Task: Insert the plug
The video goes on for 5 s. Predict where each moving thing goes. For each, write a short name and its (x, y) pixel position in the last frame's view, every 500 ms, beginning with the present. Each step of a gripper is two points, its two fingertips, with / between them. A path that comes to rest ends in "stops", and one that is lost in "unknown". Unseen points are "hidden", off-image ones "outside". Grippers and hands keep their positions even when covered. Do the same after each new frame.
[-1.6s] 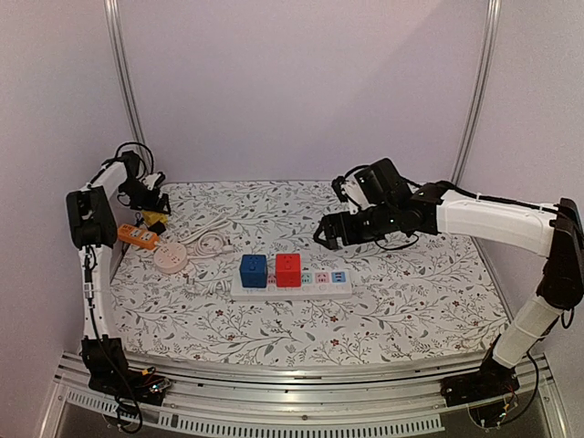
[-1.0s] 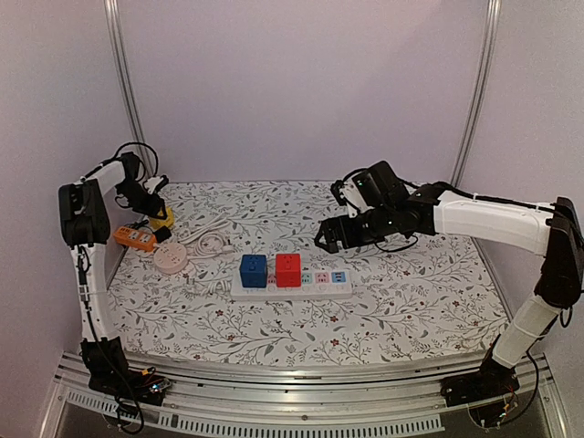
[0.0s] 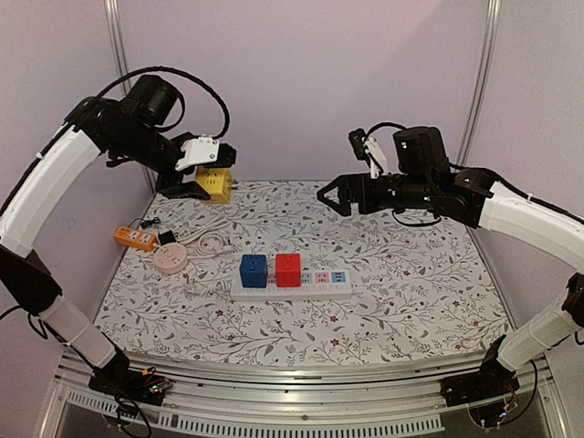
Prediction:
yellow cube socket: (214, 184) (248, 214) (265, 221) (268, 237) (280, 263) (283, 270) (290, 266) (294, 263) (291, 264) (291, 257) (297, 241)
robot's left gripper: (212, 170)/(208, 197) (250, 227)/(235, 247) (263, 213)/(251, 231) (264, 213)/(249, 244) (271, 228)/(252, 273) (286, 251)/(269, 281) (293, 233)/(282, 259) (289, 244)/(283, 271) (281, 249)/(279, 276) (282, 241)/(279, 269) (248, 213)/(254, 262)
robot's right gripper: (317, 197)/(345, 192) (285, 228)/(310, 210) (253, 247)/(279, 221) (254, 241)/(266, 224) (287, 281)/(279, 260) (288, 285)/(277, 264) (312, 250)/(324, 227) (320, 268)/(329, 221) (296, 280)/(301, 234) (293, 269)/(295, 242) (302, 253)/(306, 227)

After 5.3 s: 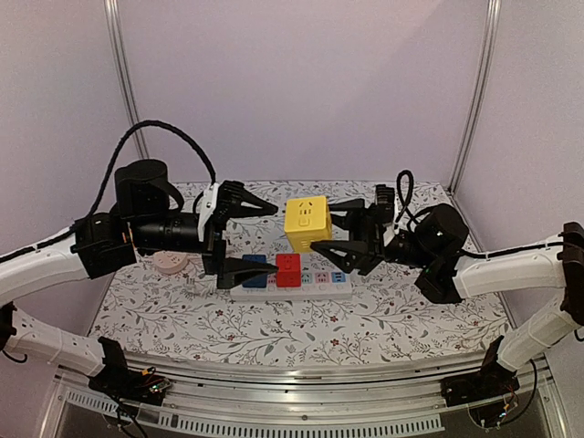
yellow cube socket: (308, 223) (306, 221) (304, 221) (303, 221) (302, 220) (299, 222) (294, 241) (292, 243) (292, 242) (294, 238) (318, 208)
robot's left gripper: (277, 210)/(277, 267) (293, 205)/(294, 249) (295, 211)/(296, 240) (292, 214)/(293, 244) (293, 207)/(293, 245) (292, 208)/(294, 236) (286, 228)/(288, 259) (283, 228)/(287, 260) (283, 228)/(287, 260) (282, 231)/(286, 262) (261, 207)/(270, 259)
robot's right gripper: (313, 241)/(315, 211) (313, 240)/(312, 208) (312, 239)/(309, 205) (311, 243)/(308, 209) (309, 240)/(308, 205) (306, 239)/(306, 205) (316, 248)/(322, 193) (307, 281)/(302, 226) (293, 260)/(293, 227) (292, 264)/(290, 231) (324, 207)/(329, 190)

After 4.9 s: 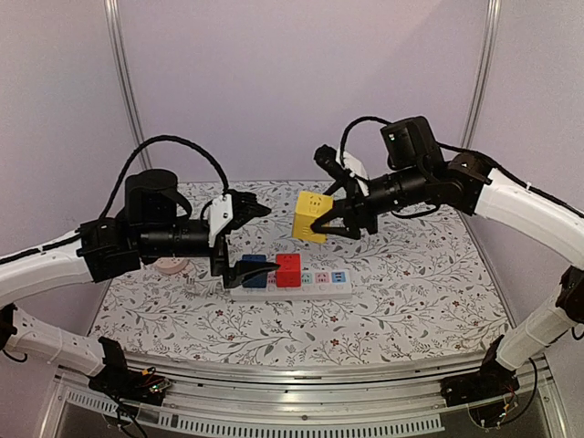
yellow cube socket: (312, 216) (347, 173) (327, 249) (323, 259) (320, 263) (321, 264) (323, 266) (321, 269) (318, 273) stops
robot's left gripper: (269, 211)/(278, 264) (204, 208)/(221, 248) (212, 253)/(225, 287) (211, 270)/(229, 296) (210, 259)/(230, 283) (211, 255)/(230, 282) (226, 237)/(233, 272) (230, 244)/(232, 281) (231, 245)/(231, 282) (230, 244)/(232, 281) (224, 233)/(226, 273)
robot's right gripper: (314, 225)/(319, 203) (349, 178)/(353, 166) (330, 263)/(326, 244) (328, 270)/(323, 252) (325, 271)/(320, 253) (327, 271)/(322, 254) (328, 275)/(324, 258) (324, 282)/(324, 264) (320, 285)/(322, 268) (319, 287)/(321, 269) (326, 297)/(332, 267)

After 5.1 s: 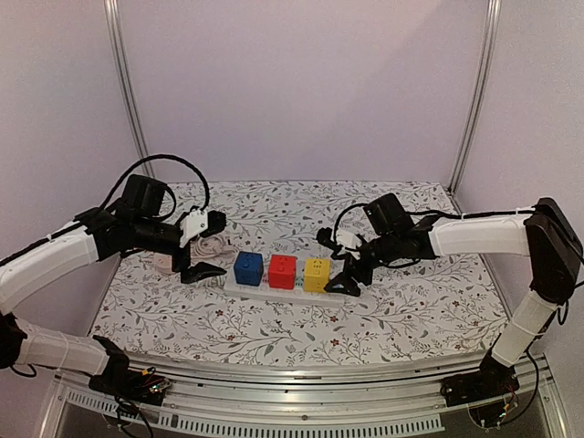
yellow cube socket: (317, 275) (317, 275) (317, 275) (319, 275) (357, 264) (404, 248) (413, 245) stops
blue cube socket: (248, 268) (248, 268) (248, 268) (251, 266) (304, 237) (380, 210) (395, 206) (395, 206) hidden hidden hidden
red cube socket: (282, 272) (282, 272) (282, 272) (284, 271) (329, 251) (391, 228) (404, 224) (404, 224) (404, 224) (404, 224) hidden
white power strip: (285, 287) (285, 287) (285, 287) (287, 287) (330, 267) (389, 245) (401, 241) stops
round pink power socket: (171, 258) (171, 258) (171, 258) (171, 258) (177, 258) (180, 258) (180, 258) (180, 258) (180, 258) (180, 258) (195, 267)
robot's left gripper: (221, 231)/(225, 272) (150, 231)/(178, 241) (132, 240)/(157, 236) (134, 237)/(158, 234) (136, 238)/(159, 235) (136, 238)/(159, 236) (134, 212)/(162, 216) (160, 212)/(176, 224) (170, 226)/(161, 247) (166, 233)/(156, 246) (176, 257)/(166, 267)
robot's right gripper: (326, 290)/(332, 259) (288, 228)/(301, 197) (270, 281)/(280, 250) (277, 280)/(283, 261) (314, 259)/(327, 243) (395, 224)/(414, 220) (392, 229)/(422, 222) (381, 198)/(414, 188) (337, 233)/(365, 207) (332, 239)/(359, 209) (332, 240)/(359, 209)

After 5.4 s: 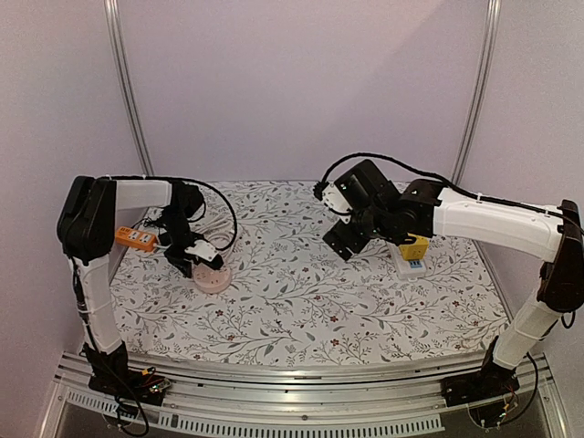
orange power strip: (135, 239) (135, 239) (141, 242) (173, 262) (214, 291) (214, 291) (216, 294) (219, 296) (225, 299) stops
round pink power socket: (212, 276) (217, 276) (218, 281) (226, 300) (240, 326) stops
robot's left gripper: (198, 265)/(189, 276) (192, 216)/(195, 238) (191, 230)/(195, 239) (232, 269)/(236, 273) (292, 271)/(309, 282) (201, 240)/(194, 268) (205, 282)/(192, 307) (219, 293)/(215, 307) (214, 239)/(219, 267) (170, 210)/(186, 228) (157, 224)/(165, 243)
robot's right gripper: (331, 242)/(358, 211) (332, 245)/(359, 213) (333, 250)/(359, 218) (332, 252)/(358, 220) (336, 250)/(365, 220) (326, 253)/(356, 225) (311, 260)/(340, 231) stops

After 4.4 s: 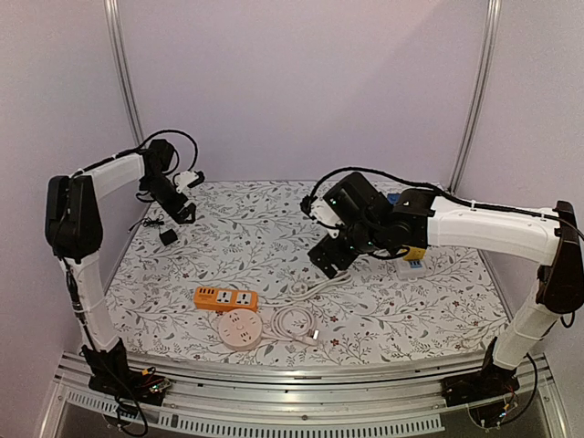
black plug adapter: (168, 237) (168, 237) (169, 237) (176, 229) (232, 236) (257, 249) (258, 259) (257, 249) (244, 216) (230, 212) (228, 214)
robot's left gripper: (173, 204)/(191, 221) (155, 221)/(164, 242) (163, 231)/(169, 247) (174, 235)/(177, 239) (235, 234)/(232, 243) (256, 250)/(250, 261) (261, 259)/(255, 270) (257, 244)/(242, 279) (164, 210)/(162, 274) (205, 191)/(204, 246) (226, 202)/(227, 229)
robot's right gripper: (312, 261)/(341, 232) (309, 262)/(337, 232) (310, 262)/(338, 233) (308, 264)/(334, 233) (270, 275)/(270, 219) (257, 277)/(245, 227) (261, 272)/(248, 247) (255, 261)/(251, 250) (244, 227)/(248, 215) (233, 220)/(236, 207) (229, 218)/(232, 205)

